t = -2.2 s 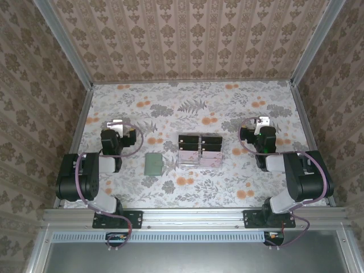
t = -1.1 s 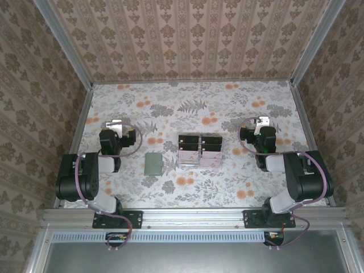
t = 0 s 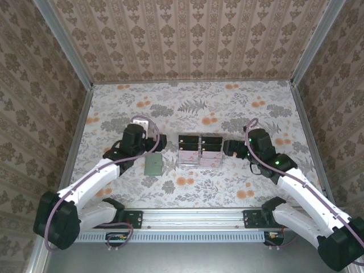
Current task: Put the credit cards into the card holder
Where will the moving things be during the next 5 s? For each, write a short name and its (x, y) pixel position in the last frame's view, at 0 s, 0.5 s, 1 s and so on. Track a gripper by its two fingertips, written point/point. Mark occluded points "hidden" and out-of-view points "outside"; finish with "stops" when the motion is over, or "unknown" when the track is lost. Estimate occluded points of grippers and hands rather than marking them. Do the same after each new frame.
green card holder wallet: (154, 164) (154, 164) (154, 164) (154, 164) (154, 164) (154, 164) (154, 164) (154, 164) (167, 168) stops
clear rack with black and pink cards: (200, 151) (200, 151) (203, 148) (209, 143) (215, 135) stops
robot's left gripper: (143, 135)/(162, 136) (150, 148)/(170, 149) (154, 146)/(174, 147) (163, 138)/(182, 139) (171, 131)/(189, 132) (163, 130)/(182, 129) (134, 152)/(152, 145) (144, 158)/(161, 152) (159, 162)/(176, 157) (137, 153)/(152, 142) (125, 153)/(138, 140)
robot's right gripper: (227, 143)/(246, 144) (219, 166)/(238, 166) (219, 161)/(238, 162) (225, 149)/(244, 153) (226, 143)/(245, 148) (229, 140)/(248, 145) (199, 154)/(216, 153) (193, 159)/(212, 158) (196, 156)/(215, 156) (181, 164)/(195, 162) (165, 167)/(176, 164)

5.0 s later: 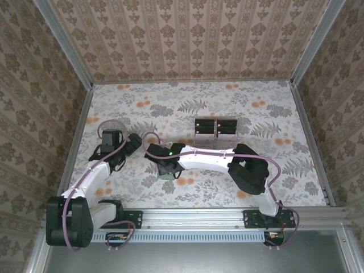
green card holder wallet: (167, 168) (167, 168) (170, 168) (173, 166) (175, 164) (176, 163) (178, 161) (180, 160) (181, 159) (183, 161) (184, 162)
robot's left gripper: (125, 153)/(138, 140) (124, 154)/(137, 141) (125, 154)/(138, 142) (130, 154)/(143, 142) (150, 153)/(164, 145) (161, 153)/(171, 145) (168, 152)/(173, 148) (169, 153)/(177, 146) (174, 151)/(178, 148) (176, 149)/(177, 149) (171, 154)/(179, 149)
robot's right gripper: (165, 167)/(176, 164) (168, 168)/(177, 165) (171, 166)/(175, 165) (177, 164)/(177, 164) (177, 160)/(178, 160) (178, 157)/(179, 157) (181, 155)/(181, 155) (185, 156)/(185, 156) (184, 155)/(184, 155) (193, 153)/(194, 153) (191, 154)/(192, 154)

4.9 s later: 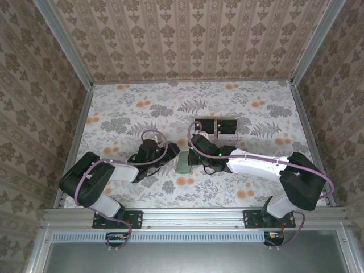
robot's left gripper: (172, 153)/(179, 148) (168, 153)/(177, 148) (165, 155)/(173, 152) (164, 159)/(173, 157) (164, 152)/(175, 150) (163, 154)/(175, 154) (160, 160)/(172, 160) (160, 161)/(172, 162) (156, 164)/(169, 165) stops
robot's right gripper: (192, 154)/(192, 154) (189, 151)/(190, 151) (197, 155)/(197, 155) (201, 160)/(202, 160) (193, 153)/(194, 153) (194, 154)/(194, 154) (200, 163)/(203, 163) (198, 161)/(207, 161) (187, 165)/(196, 165) (198, 166)/(207, 166) (192, 158)/(201, 158)

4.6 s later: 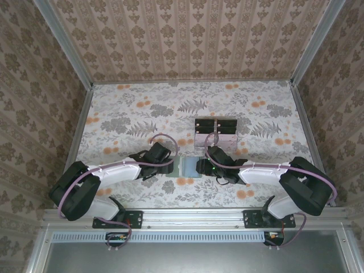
robot's left gripper: (156, 164)/(169, 165) (156, 164)/(169, 165) (156, 165)/(168, 165) (156, 165)/(168, 165) (156, 165)/(169, 165) (156, 163)/(168, 164) (154, 168)/(166, 168) (161, 169)/(173, 171) (166, 166)/(178, 169) stops
robot's right gripper: (199, 166)/(207, 167) (189, 155)/(197, 156) (187, 163)/(196, 163) (186, 164)/(195, 164) (179, 163)/(188, 164) (176, 161)/(185, 163) (175, 160)/(183, 163) (173, 158)/(181, 162) (173, 157)/(181, 161) (179, 152)/(187, 157) (181, 158)/(190, 162)

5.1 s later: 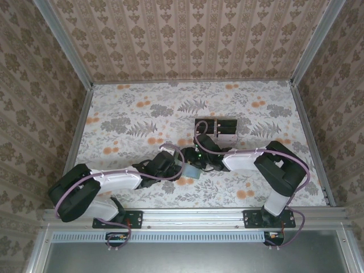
green card holder wallet: (185, 165) (185, 165) (185, 165) (185, 165) (184, 165) (181, 164) (180, 164) stops
robot's left gripper: (166, 166)/(178, 169) (158, 162)/(172, 165) (155, 166)/(169, 169) (159, 163)/(173, 166) (160, 162)/(174, 165) (158, 163)/(172, 166) (158, 164)/(172, 167) (155, 163)/(169, 165) (149, 163)/(164, 164) stops
robot's right gripper: (179, 157)/(188, 161) (162, 150)/(171, 153) (176, 152)/(186, 155) (188, 161)/(199, 163) (189, 164)/(199, 166) (184, 162)/(194, 163) (180, 161)/(189, 163) (171, 158)/(180, 160) (173, 156)/(183, 158) (180, 160)/(190, 162) (181, 162)/(191, 164)

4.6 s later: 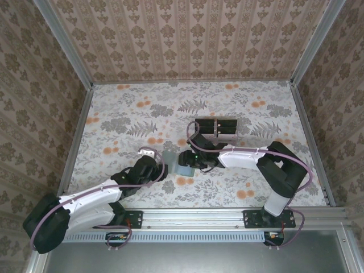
green card holder wallet: (178, 163) (177, 163) (176, 162) (175, 162) (177, 162) (176, 162) (176, 162) (175, 162) (175, 162) (174, 160) (171, 159)

